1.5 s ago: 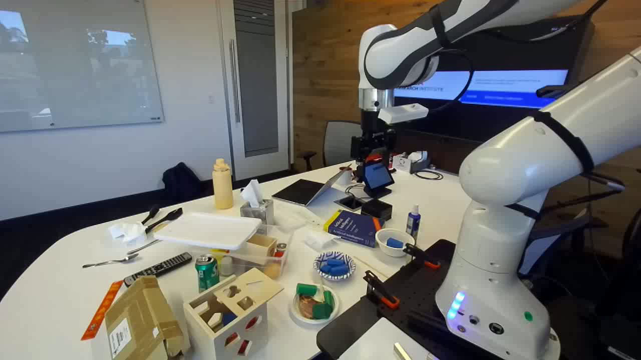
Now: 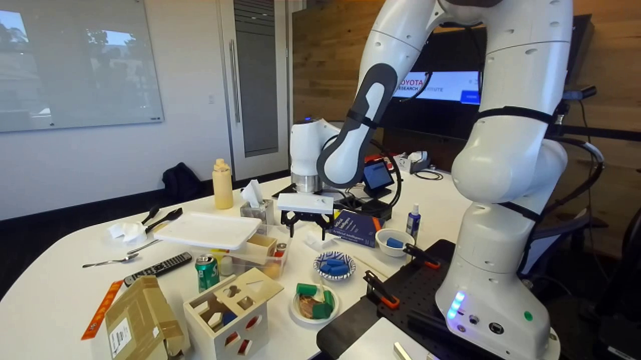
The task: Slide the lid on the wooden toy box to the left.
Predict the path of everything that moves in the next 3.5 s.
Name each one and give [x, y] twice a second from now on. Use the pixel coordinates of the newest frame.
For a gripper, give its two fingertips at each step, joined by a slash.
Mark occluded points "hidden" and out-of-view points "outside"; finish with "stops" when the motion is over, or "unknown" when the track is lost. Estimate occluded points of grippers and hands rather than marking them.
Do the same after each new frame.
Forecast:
wooden toy box lid: [247, 291] [247, 291] [246, 292] [240, 295] [230, 301] [226, 303] stops
gripper: [321, 238]/[292, 235] [299, 268]/[272, 263] [283, 285]/[257, 279] [274, 289]/[248, 282] [268, 293]/[240, 287] [264, 296]/[236, 290] [268, 276]/[241, 271] [269, 246]/[241, 241]

